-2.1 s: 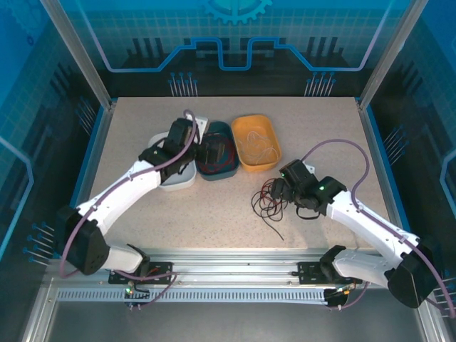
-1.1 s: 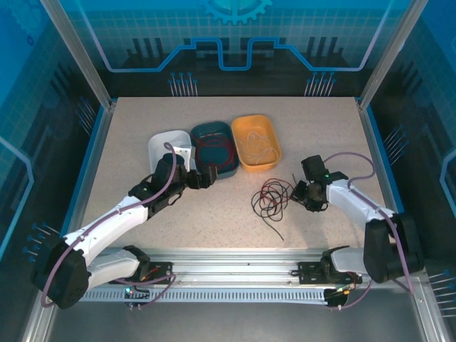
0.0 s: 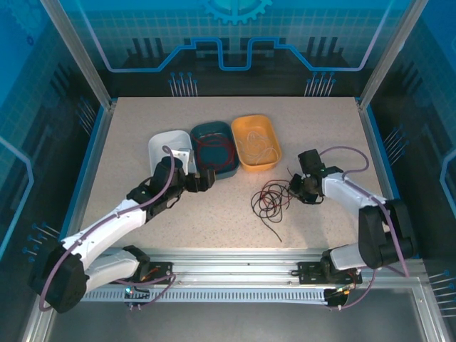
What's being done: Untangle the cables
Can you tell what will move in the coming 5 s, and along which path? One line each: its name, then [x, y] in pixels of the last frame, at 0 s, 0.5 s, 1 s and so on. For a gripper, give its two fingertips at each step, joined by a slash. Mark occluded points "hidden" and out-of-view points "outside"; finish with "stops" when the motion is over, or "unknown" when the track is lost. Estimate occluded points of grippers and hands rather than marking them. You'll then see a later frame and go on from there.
red cable: [275, 192] [286, 177] [287, 166] [280, 162] [266, 167] [253, 177] [248, 178] [233, 158] [223, 133] [221, 141] [219, 150]
robot's left gripper: [188, 171]/[211, 173] [194, 167]/[216, 171] [203, 168]/[224, 176] [206, 167]/[226, 176] [224, 156]/[239, 167] [242, 165]/[249, 172] [244, 168]/[244, 168] [230, 149]/[230, 149] [217, 123]/[217, 123] [214, 129]/[214, 129] [216, 142]/[216, 142]
robot's right gripper: [293, 194]/[294, 195] [304, 179]/[304, 180] [303, 169]/[303, 169] [297, 160]/[297, 160] [276, 167]/[276, 167] [265, 169]/[265, 169] [260, 170]/[261, 170] [261, 169]/[275, 167] [281, 170]/[307, 173] [286, 171]/[311, 177] [286, 172]/[311, 178]

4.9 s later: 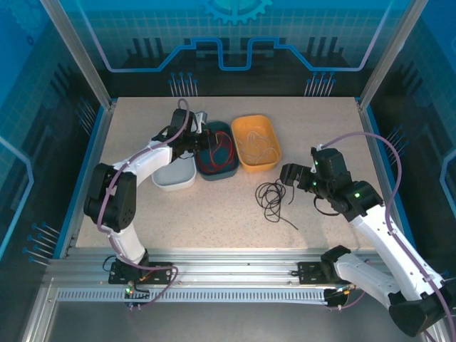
black cable: [273, 201] [273, 201] [273, 201] [273, 201] [273, 201] [273, 201] [273, 201] [273, 201] [273, 199] [270, 196] [265, 193]
robot's left gripper: [215, 141]/[215, 141] [212, 142]/[217, 141] [206, 136]/[216, 135] [213, 148]/[234, 152] [251, 181]/[267, 200] [263, 186]/[274, 200] [265, 190]/[271, 198] [266, 195]/[266, 195] [267, 191]/[267, 191] [259, 189]/[259, 189] [255, 182]/[255, 182]
robot's right gripper: [286, 172]/[311, 177] [286, 171]/[312, 178] [289, 171]/[314, 177] [290, 175]/[316, 183] [308, 182]/[333, 195] [314, 187]/[338, 203] [314, 187]/[338, 203] [313, 187]/[337, 203] [310, 188]/[334, 203] [301, 188]/[324, 202] [292, 188]/[312, 201]

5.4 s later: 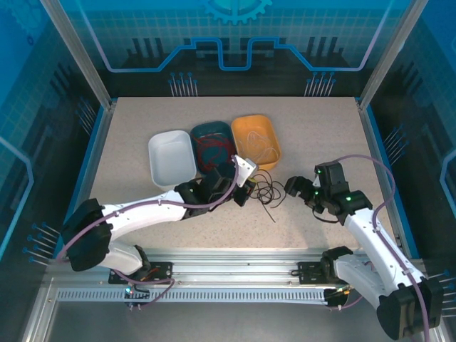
black cable: [262, 191] [257, 192] [252, 192] [238, 190] [222, 186] [215, 186] [211, 184] [199, 176] [187, 168] [181, 161] [180, 153]
black cable: [269, 193] [266, 194] [263, 195] [255, 198] [242, 198] [231, 196] [233, 197] [242, 198] [250, 200] [259, 203] [269, 207]
black cable: [266, 191] [262, 192] [258, 192] [251, 194] [238, 194] [227, 192] [230, 192] [238, 191] [246, 191] [253, 193] [260, 197]
robot's left gripper: [254, 182]/[254, 182] [248, 185]/[249, 185] [244, 185]/[244, 185] [227, 180]/[227, 180] [206, 170]/[206, 170] [206, 174]/[206, 174] [206, 175]/[206, 175] [204, 175]/[204, 175] [183, 165]/[183, 165] [174, 159]/[174, 160] [169, 146]/[170, 146]
robot's right gripper: [288, 187]/[305, 198] [274, 192]/[289, 200] [263, 185]/[280, 191] [267, 193]/[284, 198] [270, 195]/[287, 199] [252, 193]/[269, 191] [232, 203]/[253, 193] [232, 200]/[240, 196] [253, 201]/[254, 201] [275, 205]/[276, 205] [279, 206]/[285, 206]

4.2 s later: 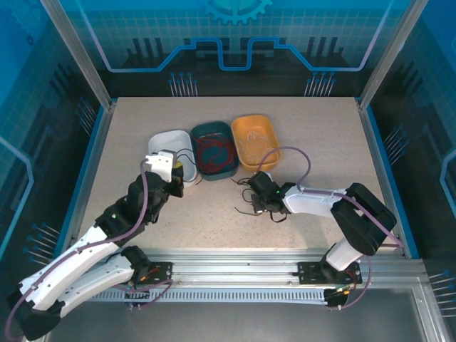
black cable: [182, 165] [181, 158] [179, 152] [177, 155] [175, 158] [174, 162] stops
black cable: [253, 200] [263, 204] [271, 207] [271, 207] [271, 207] [271, 207] [271, 207] [271, 207] [268, 204] [266, 202] [260, 194]
black cable: [249, 191] [256, 195] [261, 198] [261, 198] [260, 198] [260, 198] [260, 198] [260, 198] [258, 195] [257, 193] [258, 188]
robot's left gripper: [179, 163]/[179, 164] [171, 153]/[171, 153] [168, 141]/[168, 141] [166, 141]/[167, 141] [169, 150]/[169, 149] [165, 152]/[173, 150] [162, 154]/[185, 148] [178, 169]/[200, 168] stops
robot's right gripper: [262, 201]/[262, 201] [277, 205]/[280, 205] [279, 206]/[287, 206] [280, 206]/[287, 206] [279, 206]/[288, 206] [279, 206]/[288, 206] [277, 199]/[285, 200] [274, 205]/[286, 205] [269, 202]/[279, 201] [268, 200]/[278, 199] [267, 193]/[270, 192]

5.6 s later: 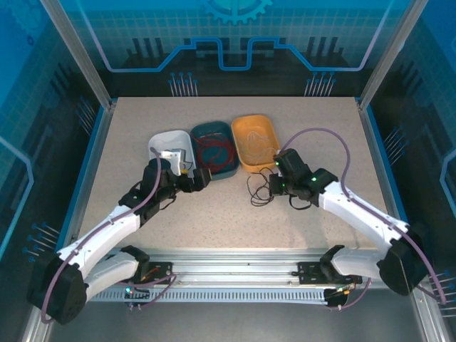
black cable: [262, 185] [268, 177] [271, 169] [269, 158] [268, 158] [259, 158] [223, 157] [199, 160] [180, 156] [173, 155] [173, 162]
black cable: [261, 192] [270, 198] [264, 189] [261, 184] [260, 190] [259, 194] stops
robot's left gripper: [188, 172]/[208, 172] [213, 177]/[231, 184] [222, 181]/[239, 190] [222, 176]/[239, 187] [215, 170]/[234, 181] [180, 167]/[205, 170] [142, 172]/[167, 165] [136, 180]/[161, 171] stops
robot's right gripper: [275, 183]/[275, 183] [282, 176]/[282, 176] [287, 165]/[287, 165] [286, 156]/[286, 156] [298, 160]/[298, 160] [278, 155]/[278, 155] [237, 148]/[237, 148] [210, 146]/[210, 146] [185, 146]/[185, 146] [178, 145]/[178, 145] [176, 154]/[180, 150]

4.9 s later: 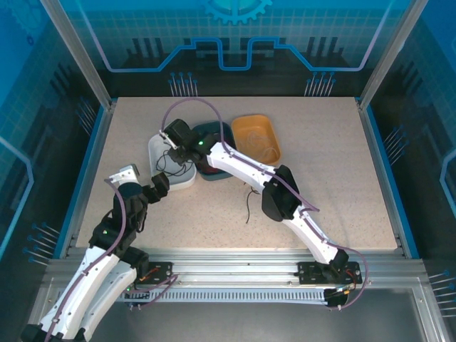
black cable: [259, 194] [259, 194] [259, 194] [259, 194] [259, 194] [259, 194] [259, 194] [259, 194] [259, 194] [251, 189] [243, 184]
robot's left gripper: [135, 183]/[160, 174] [136, 183]/[161, 175] [141, 182]/[165, 175] [165, 179]/[188, 177] [217, 175]/[239, 186] [251, 184]/[267, 199] [251, 190]/[262, 201] [252, 188]/[259, 198] [256, 189]/[260, 195] [258, 194]/[258, 194] [256, 192]/[256, 192]
robot's right gripper: [177, 152]/[179, 150] [174, 154]/[182, 148] [193, 154]/[205, 146] [229, 154]/[256, 147] [288, 160]/[315, 167] [311, 173]/[336, 186] stops

